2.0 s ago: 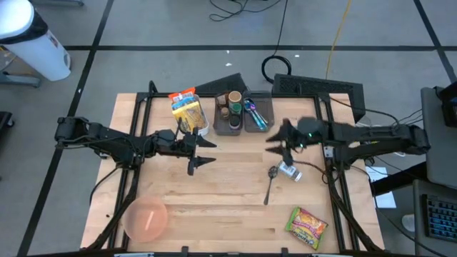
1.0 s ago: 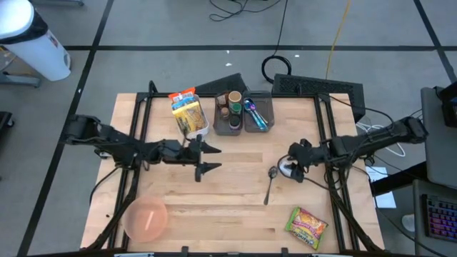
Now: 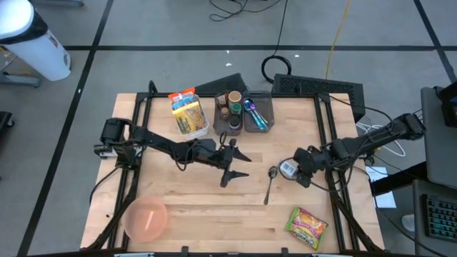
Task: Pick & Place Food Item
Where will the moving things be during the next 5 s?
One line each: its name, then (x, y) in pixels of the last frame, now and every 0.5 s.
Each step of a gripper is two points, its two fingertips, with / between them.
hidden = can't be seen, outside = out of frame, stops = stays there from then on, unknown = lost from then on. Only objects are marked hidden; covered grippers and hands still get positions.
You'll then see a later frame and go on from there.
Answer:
white-capped spice bottle: (291, 171) (285, 169) (283, 168) (281, 166) (273, 161) (267, 158) (264, 154) (263, 153) (263, 151) (263, 150) (261, 146)
robot's left gripper: (252, 161)/(249, 175) (251, 159)/(248, 173) (251, 159)/(248, 173) (250, 159)/(248, 172) (249, 151)/(250, 161) (248, 142)/(252, 148) (256, 141)/(260, 148) (259, 146)/(263, 153) stops
robot's right gripper: (295, 175)/(297, 168) (289, 181)/(294, 172) (285, 177)/(290, 168) (286, 172)/(289, 165) (277, 169)/(279, 161) (271, 163)/(272, 153) (266, 159)/(267, 149) (266, 155)/(267, 146) (266, 154)/(267, 144) (264, 156)/(266, 142) (269, 154)/(271, 140)

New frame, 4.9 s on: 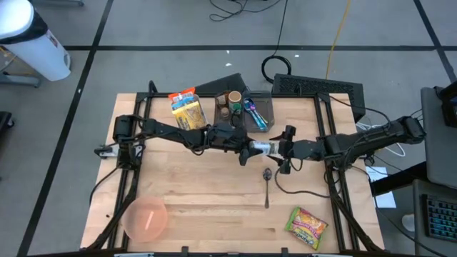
white-capped spice bottle: (262, 148) (258, 141) (259, 139) (260, 138) (261, 136) (262, 140) (263, 142) stops
robot's left gripper: (260, 145)/(263, 152) (256, 136)/(258, 145) (259, 133)/(260, 144) (260, 132)/(261, 143) (261, 131)/(262, 143) (262, 135)/(262, 148) stops
robot's right gripper: (267, 155)/(269, 140) (274, 154)/(277, 140) (279, 154)/(279, 141) (269, 156)/(269, 141) (271, 152)/(270, 137) (261, 151)/(260, 135) (262, 151)/(261, 137) (262, 149)/(261, 137) (264, 157)/(262, 139) (268, 160)/(265, 142) (265, 155)/(263, 139)

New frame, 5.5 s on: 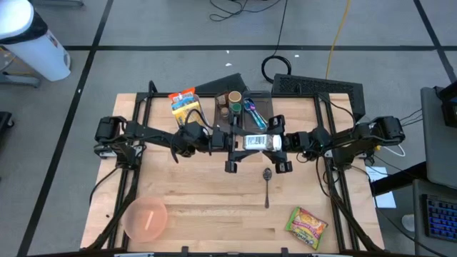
white-capped spice bottle: (261, 142) (260, 141) (258, 140) (256, 136) (255, 130) (257, 129) (257, 143) (252, 159) (250, 173) (250, 176) (243, 155)
robot's left gripper: (259, 134)/(259, 148) (260, 132)/(260, 148) (261, 132)/(261, 149) (261, 131)/(263, 147) (252, 123)/(254, 138) (242, 123)/(243, 138) (247, 138)/(242, 153) (252, 153)/(245, 169) (249, 164)/(242, 179) (250, 169)/(241, 184) (243, 147)/(242, 163)
robot's right gripper: (263, 153)/(261, 138) (262, 150)/(260, 137) (260, 149)/(259, 136) (257, 142)/(257, 130) (251, 135)/(251, 124) (253, 131)/(254, 121) (256, 150)/(254, 140) (253, 166)/(249, 158) (251, 178)/(245, 171) (252, 184)/(246, 178) (239, 160)/(236, 151)

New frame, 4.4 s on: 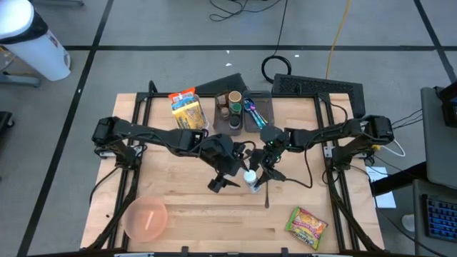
white-capped spice bottle: (252, 181) (244, 160) (238, 140) (237, 128) (238, 124) (239, 123) (238, 122) (237, 122) stops
robot's left gripper: (249, 171)/(241, 186) (244, 153)/(241, 169) (234, 126)/(239, 139) (234, 115)/(241, 127) (239, 116)/(247, 128) (236, 111)/(244, 124) (235, 109)/(243, 123) (232, 107)/(240, 120) stops
robot's right gripper: (254, 186)/(247, 180) (241, 167)/(238, 158) (233, 143)/(234, 133) (233, 128)/(236, 118) (235, 124)/(238, 115) stops

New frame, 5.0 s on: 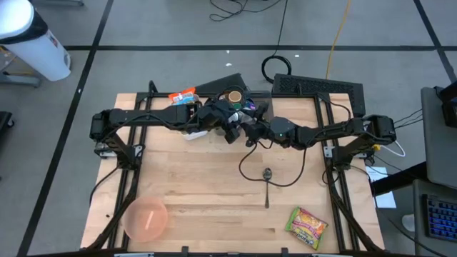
white-capped spice bottle: (236, 119) (236, 119) (232, 114) (227, 110) (222, 110) (215, 104) (216, 104) (220, 113) (221, 116) (223, 119) (223, 120)
robot's left gripper: (234, 108)/(240, 117) (235, 108)/(240, 118) (232, 106)/(237, 116) (221, 101)/(226, 111) (217, 104)/(221, 113) (209, 99)/(213, 108) (211, 97)/(212, 107) (216, 105)/(214, 114) (219, 112)/(217, 121) (223, 113)/(220, 121) (222, 116)/(219, 124)
robot's right gripper: (236, 124)/(238, 115) (234, 128)/(238, 113) (235, 126)/(239, 112) (240, 119)/(245, 105) (255, 118)/(262, 103) (258, 135)/(263, 120) (259, 148)/(261, 134) (260, 154)/(260, 139) (262, 149)/(264, 135) stops

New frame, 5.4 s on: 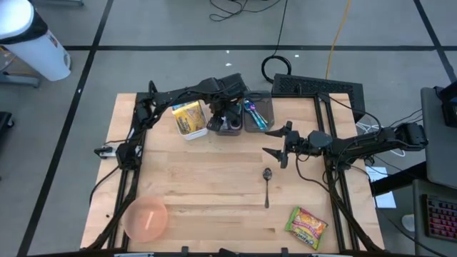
robot's left gripper: (222, 117)/(219, 125) (223, 112)/(219, 125) (225, 104)/(222, 118) (214, 99)/(216, 114) (201, 115)/(203, 131) (210, 143)/(213, 157) (218, 155)/(222, 169) (225, 155)/(230, 165) (241, 160)/(242, 174) (241, 153)/(241, 166) (239, 147)/(239, 160)
robot's right gripper: (262, 148)/(265, 134) (262, 148)/(265, 134) (262, 148)/(265, 134) (262, 148)/(265, 134) (262, 149)/(265, 136) (270, 155)/(271, 146) (267, 157)/(267, 145) (263, 176)/(263, 162) (266, 173)/(268, 161) (267, 174)/(268, 166) (261, 167)/(261, 166)

